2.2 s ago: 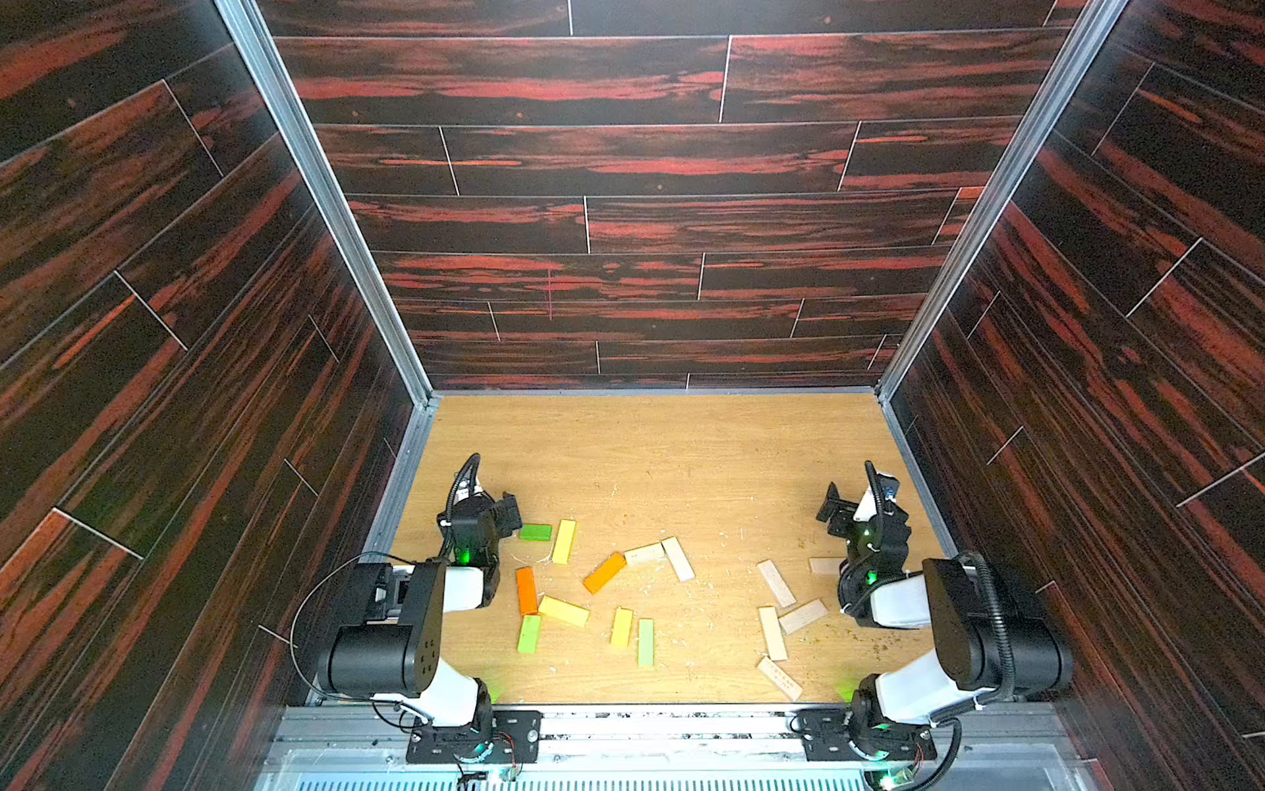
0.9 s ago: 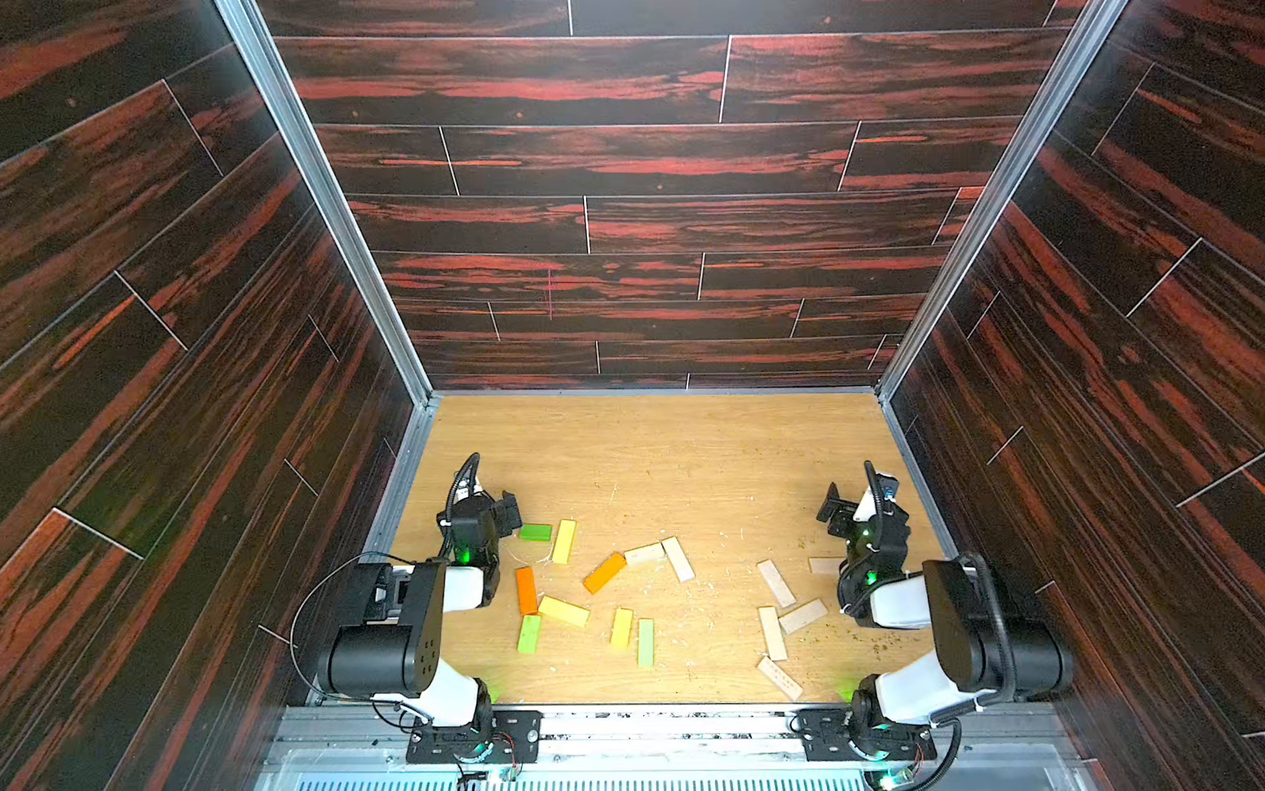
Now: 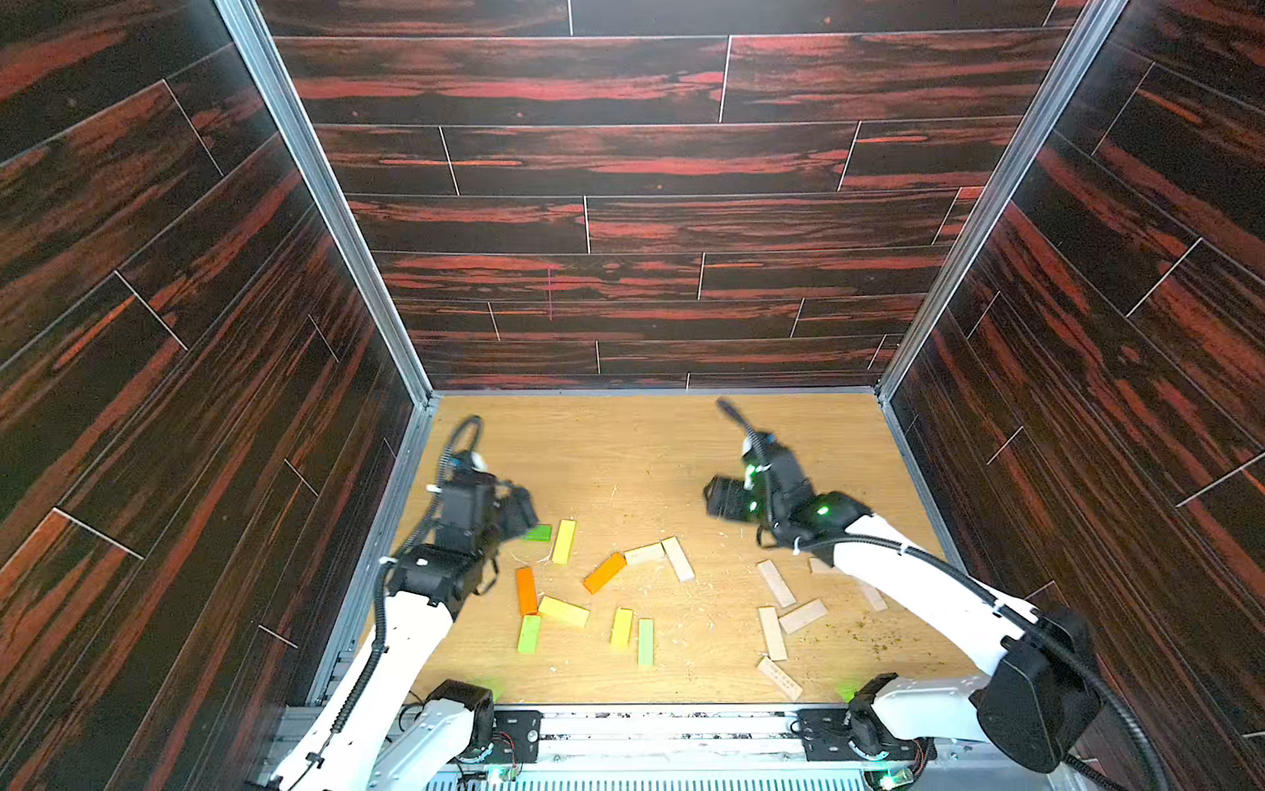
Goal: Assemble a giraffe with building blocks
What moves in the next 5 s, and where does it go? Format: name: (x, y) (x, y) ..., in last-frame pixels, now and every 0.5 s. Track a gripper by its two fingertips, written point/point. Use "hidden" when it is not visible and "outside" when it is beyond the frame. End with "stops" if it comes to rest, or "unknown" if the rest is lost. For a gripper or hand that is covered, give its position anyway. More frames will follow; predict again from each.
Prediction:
robot's left gripper: (492, 511)/(531, 496) (563, 540)/(610, 532) (582, 544)/(629, 538) (585, 548)/(632, 543) (592, 553)/(638, 550) (593, 553)/(639, 549) (558, 546)/(603, 538) (531, 553)/(578, 543) (524, 557)/(571, 546) (515, 561)/(563, 549) (514, 561)/(563, 549)
robot's right gripper: (708, 489)/(746, 496) (735, 539)/(774, 557) (754, 546)/(790, 573) (752, 557)/(790, 585) (769, 575)/(806, 603) (723, 556)/(761, 576) (654, 540)/(690, 544) (634, 545)/(664, 537) (635, 566)/(651, 541) stops

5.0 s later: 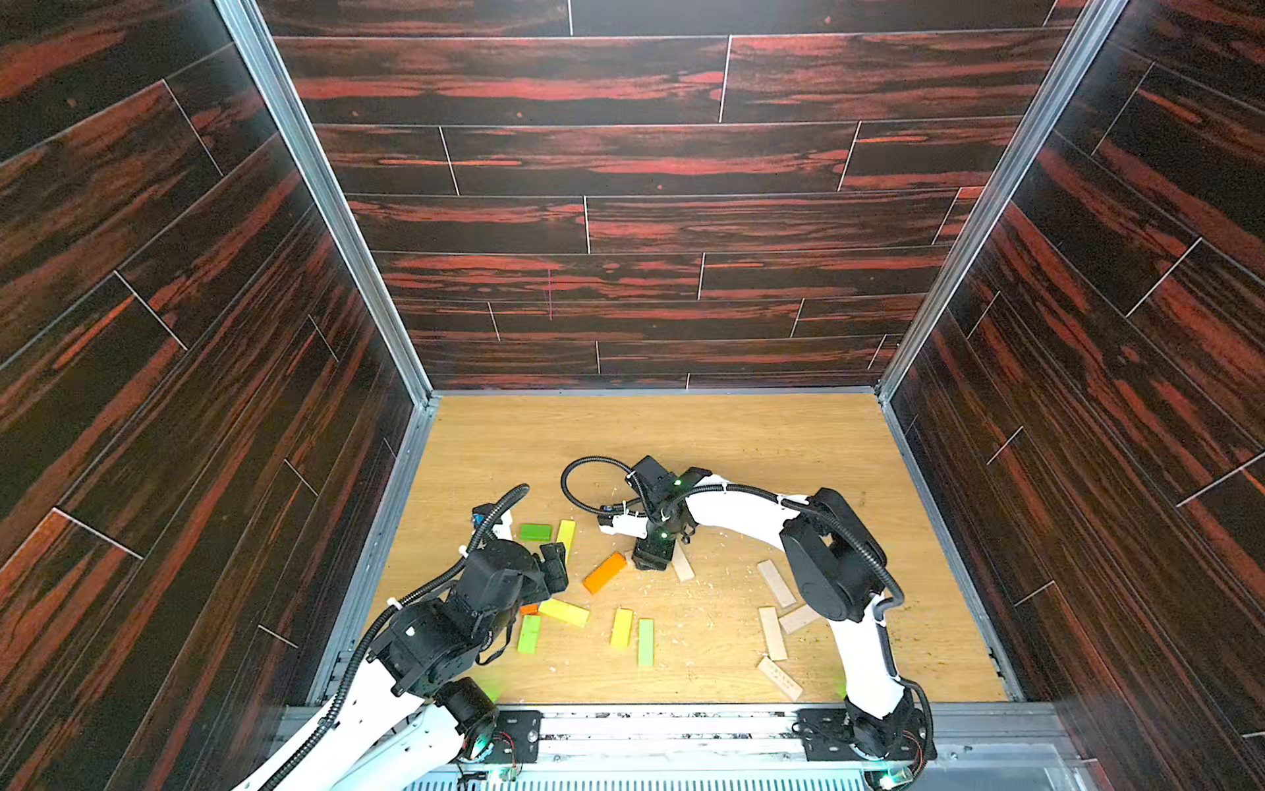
natural wooden block: (646, 554) (646, 548) (674, 504) (702, 461) stops
robot's left gripper: (514, 561)/(563, 549) (517, 561)/(565, 549) (545, 547)/(594, 539) (561, 532)/(610, 525) (566, 528)/(613, 519) (569, 530)/(615, 521) (567, 526)/(613, 517) (561, 524)/(608, 514) (551, 524)/(600, 514) stops
robot's right gripper: (639, 562)/(646, 533) (645, 551)/(647, 541) (689, 461)/(692, 451) (702, 461)/(704, 452) (715, 456)/(717, 447) (716, 455)/(719, 443) (708, 460)/(710, 448) (696, 455)/(707, 423) (688, 460)/(721, 453) (670, 538)/(704, 543) (665, 553)/(696, 557)

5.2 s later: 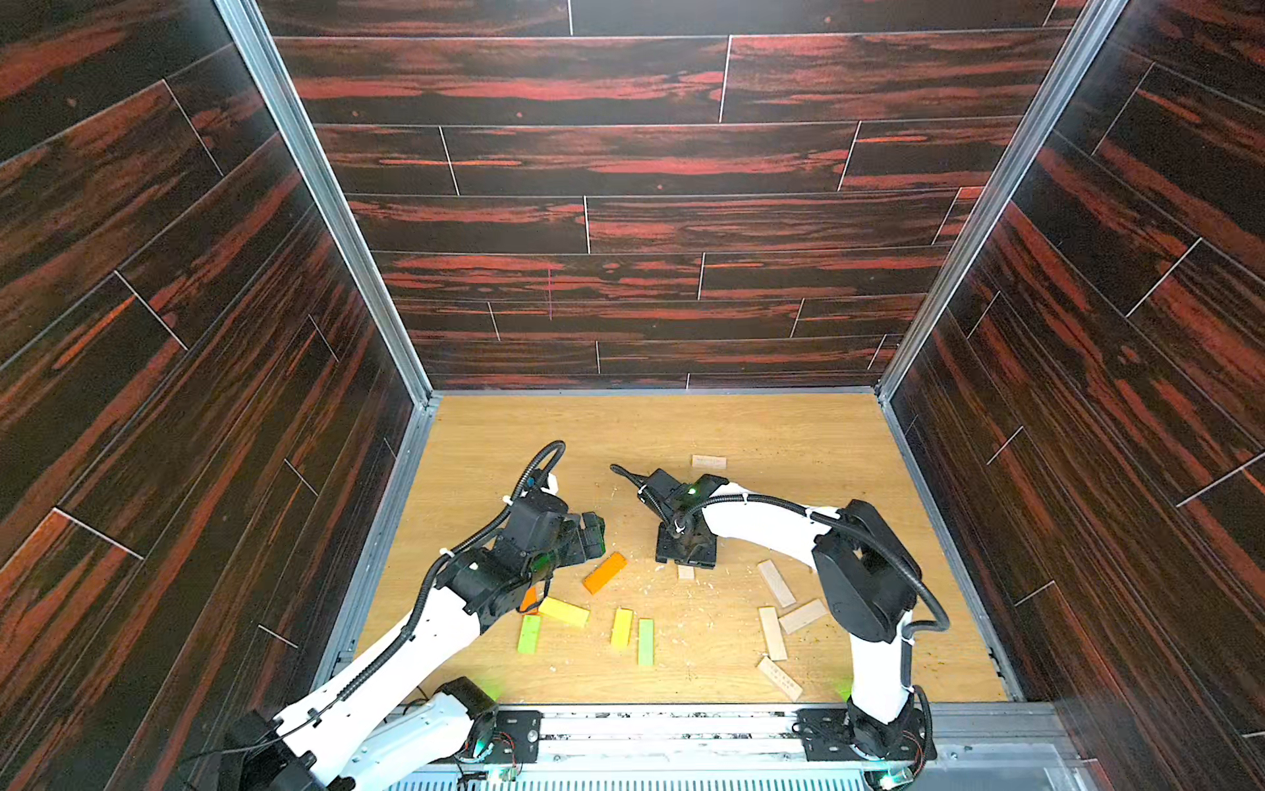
natural wooden block: (684, 558) (690, 556) (698, 550) (723, 531) (739, 498) (743, 477) stops
robot's left gripper: (554, 533)/(602, 523) (558, 534)/(605, 524) (563, 534)/(609, 524) (563, 533)/(609, 524) (587, 507)/(633, 498) (592, 500)/(638, 492) stops
robot's right gripper: (668, 553)/(696, 557) (686, 547)/(697, 549) (688, 545)/(711, 549) (697, 549)/(710, 552) (750, 477)/(763, 481) (738, 477)/(750, 479) (729, 481)/(750, 483) (733, 483)/(745, 485) (730, 481)/(743, 482) (726, 478)/(742, 479) (720, 478)/(742, 479)

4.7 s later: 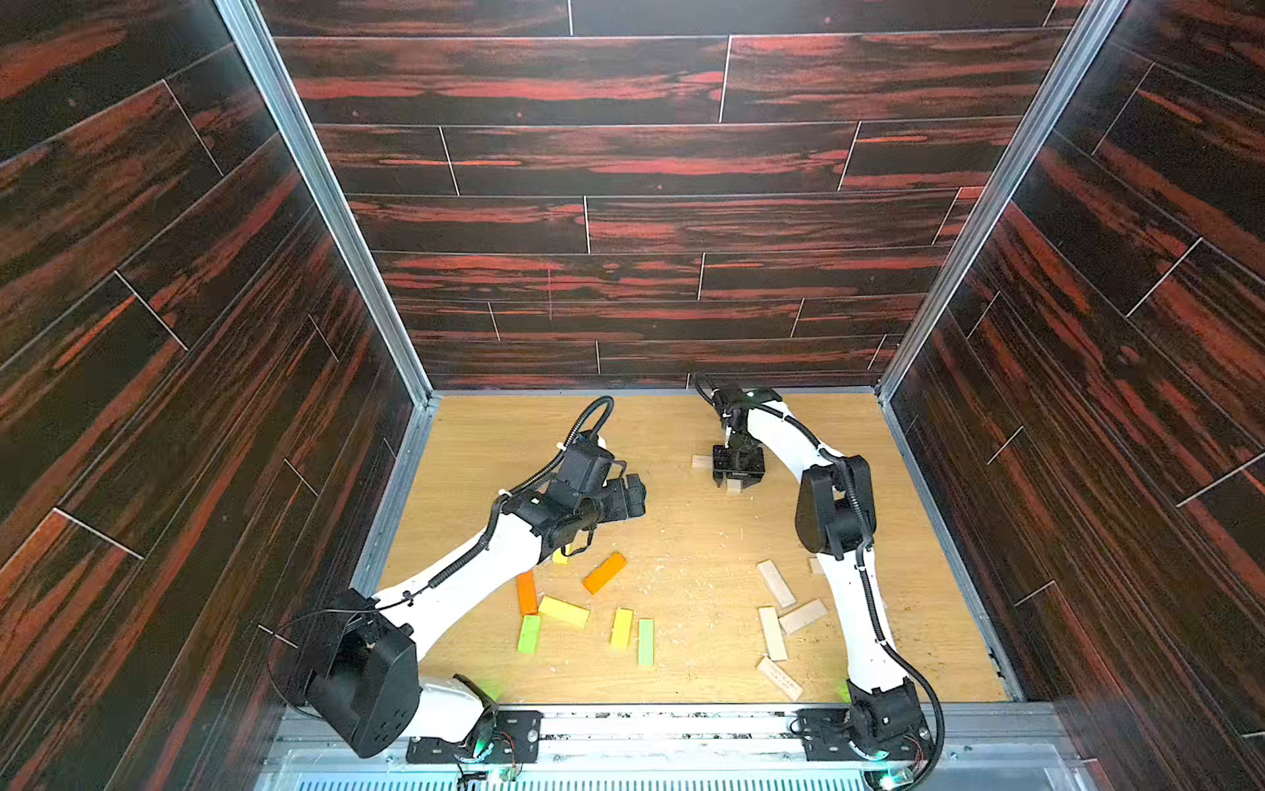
natural wooden block: (777, 583) (777, 583) (777, 583) (777, 583) (777, 583) (777, 583) (777, 583) (760, 561) (743, 539) (734, 520) (735, 515)
robot's right gripper: (721, 478)/(744, 479) (720, 477)/(741, 477) (721, 476)/(740, 476) (721, 474)/(748, 474) (752, 501)/(787, 505) (750, 576)/(789, 579) (750, 577)/(789, 580) (762, 582)/(776, 583) (733, 535)/(746, 536) (729, 515)/(742, 517) (724, 510)/(747, 512)

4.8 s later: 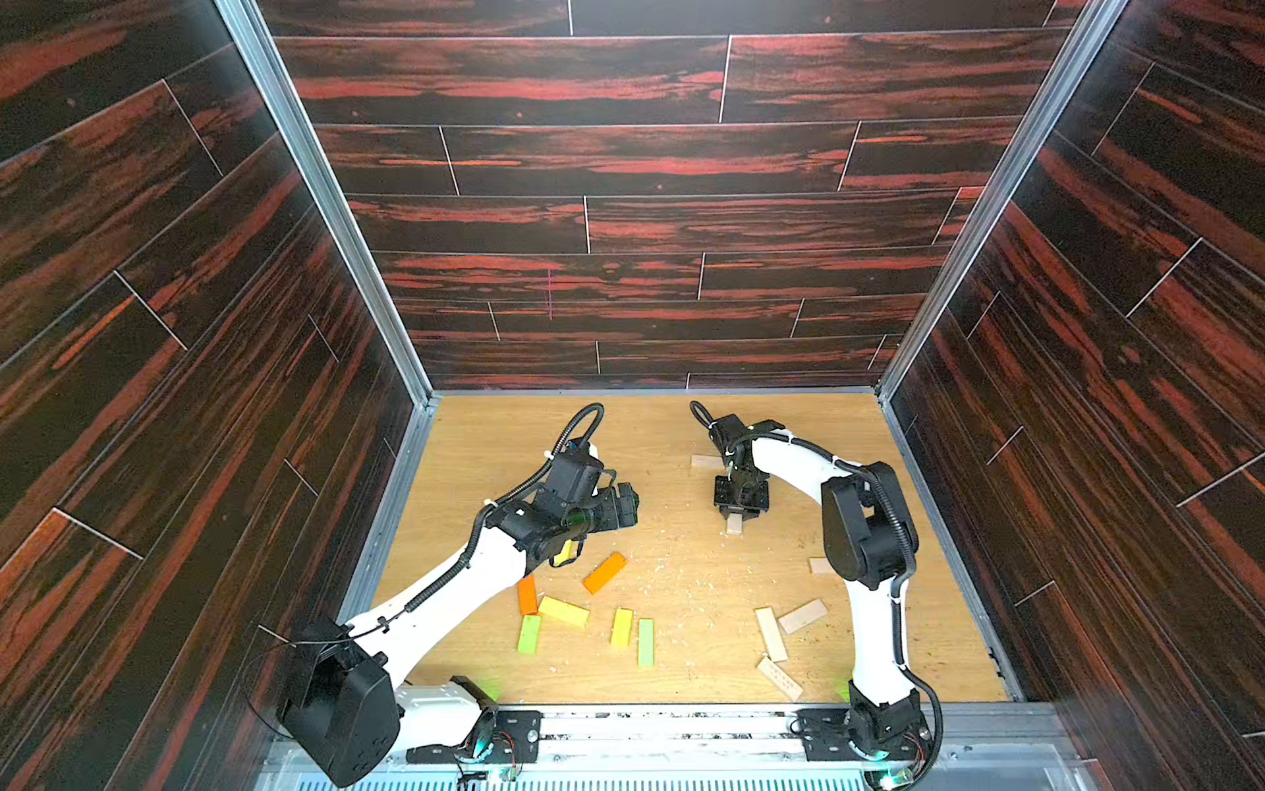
robot's left gripper: (591, 506)/(636, 499) (590, 506)/(635, 498) (590, 505)/(636, 498) (590, 505)/(635, 498) (590, 505)/(635, 498) (590, 505)/(635, 498) (590, 505)/(635, 498) (590, 505)/(635, 498) (610, 514)/(656, 509) (622, 520)/(668, 516) (623, 520)/(669, 517)
robot's right gripper: (729, 512)/(743, 513) (724, 512)/(748, 514) (727, 514)/(741, 515) (728, 511)/(741, 512) (729, 510)/(742, 511) (730, 509)/(744, 509) (725, 507)/(748, 508) (720, 499)/(758, 501) (744, 583)/(786, 590) (755, 637)/(796, 647) (751, 641)/(788, 649)

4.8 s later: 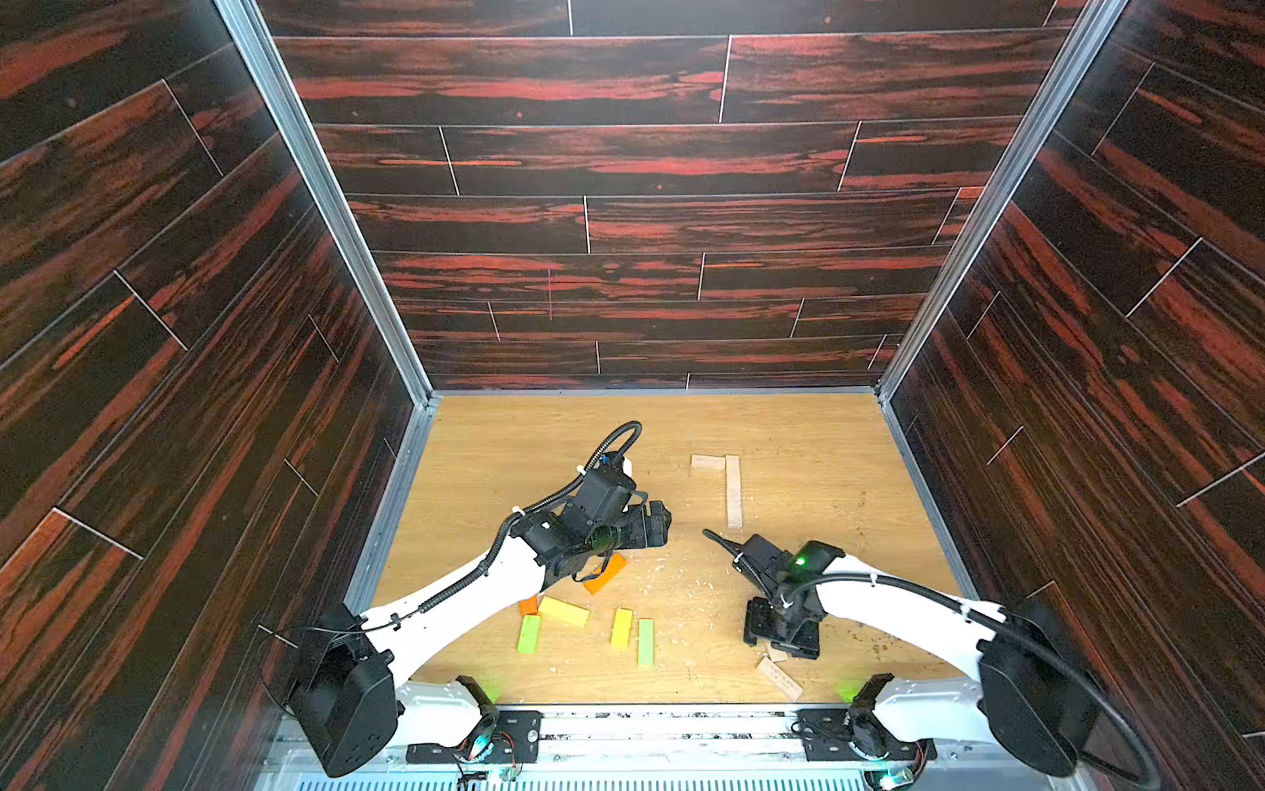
natural wooden block: (773, 633) (765, 622) (757, 611) (744, 581) (737, 558) (737, 550) stops
robot's right gripper: (752, 641)/(790, 650) (757, 643)/(790, 650) (751, 626)/(766, 627) (736, 579)/(750, 581) (733, 558)/(747, 559) (731, 553)/(745, 554) (728, 549)/(747, 551) (731, 548)/(747, 549) (728, 547)/(747, 548) (722, 545)/(752, 547) (786, 491)/(819, 512)

